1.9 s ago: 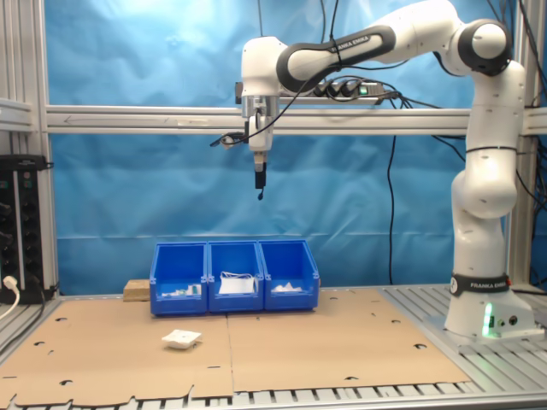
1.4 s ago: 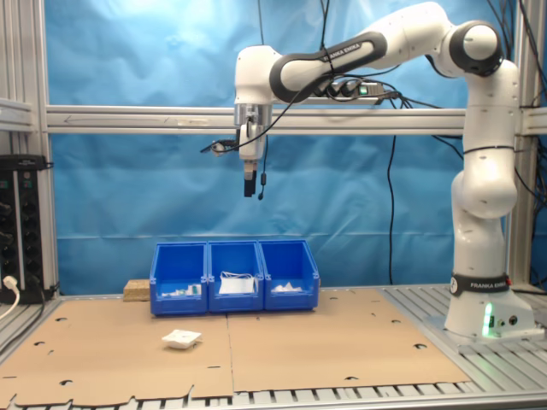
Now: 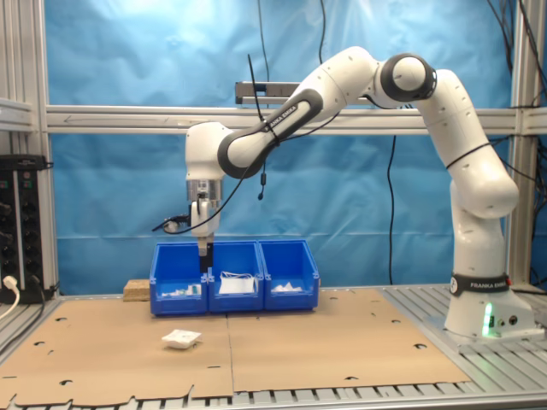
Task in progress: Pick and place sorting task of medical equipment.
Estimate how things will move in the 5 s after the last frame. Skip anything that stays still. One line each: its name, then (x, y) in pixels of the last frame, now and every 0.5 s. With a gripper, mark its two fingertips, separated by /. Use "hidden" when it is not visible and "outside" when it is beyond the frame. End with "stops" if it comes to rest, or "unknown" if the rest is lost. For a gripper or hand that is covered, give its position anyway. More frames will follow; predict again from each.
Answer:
gripper: (209, 265)/(204, 271) (203, 285)/(197, 292) (200, 296)/(194, 304) (197, 305)/(191, 313) (192, 317)/(186, 325) (191, 326)/(185, 335) (187, 328)/(181, 337) (184, 330)/(177, 339) (186, 335)/(179, 345) stops

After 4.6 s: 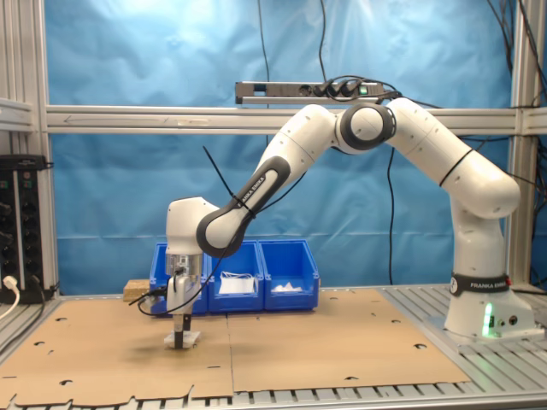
white medical packet: (182, 339) (182, 339) (181, 338) (182, 325) (182, 313) (193, 259) (227, 230) (260, 229) (276, 228) (283, 227) (287, 225)
gripper: (187, 337)/(180, 346) (187, 337)/(180, 346) (186, 339)/(181, 345) (182, 339)/(181, 341) (183, 323)/(182, 325) (193, 264)/(191, 265) (229, 232)/(227, 234) (264, 234)/(262, 235) (282, 231)/(279, 233) (291, 229)/(288, 230) (291, 229)/(288, 230)

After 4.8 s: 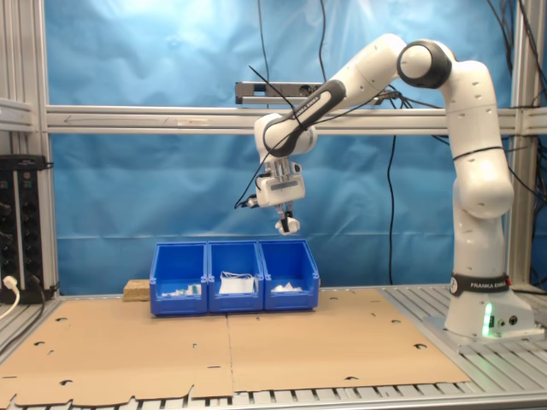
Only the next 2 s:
white medical packet: (287, 225) (287, 225) (289, 259) (291, 284) (291, 284)
gripper: (291, 229)/(288, 230) (291, 229)/(288, 230) (294, 228)/(284, 231) (288, 224)/(274, 229) (248, 208)/(237, 213)

